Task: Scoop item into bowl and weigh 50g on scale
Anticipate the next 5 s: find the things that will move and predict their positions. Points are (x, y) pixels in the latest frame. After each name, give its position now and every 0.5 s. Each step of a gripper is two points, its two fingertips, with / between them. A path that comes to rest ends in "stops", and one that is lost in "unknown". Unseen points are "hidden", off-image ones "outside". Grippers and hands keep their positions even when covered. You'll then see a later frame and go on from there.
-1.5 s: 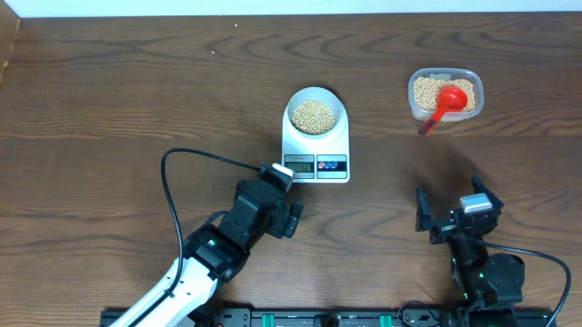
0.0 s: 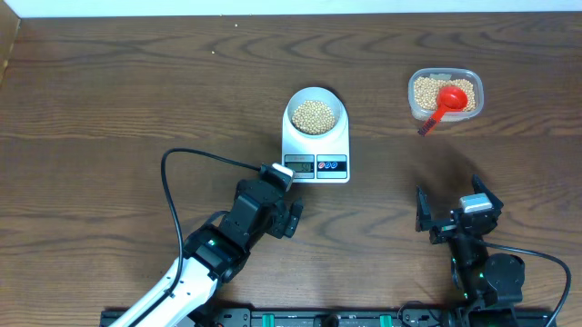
robot's left gripper: (264, 184)/(299, 201) (252, 173)/(290, 188) (193, 155)/(237, 161) (161, 175)/(205, 175) (164, 184)/(208, 185) stops

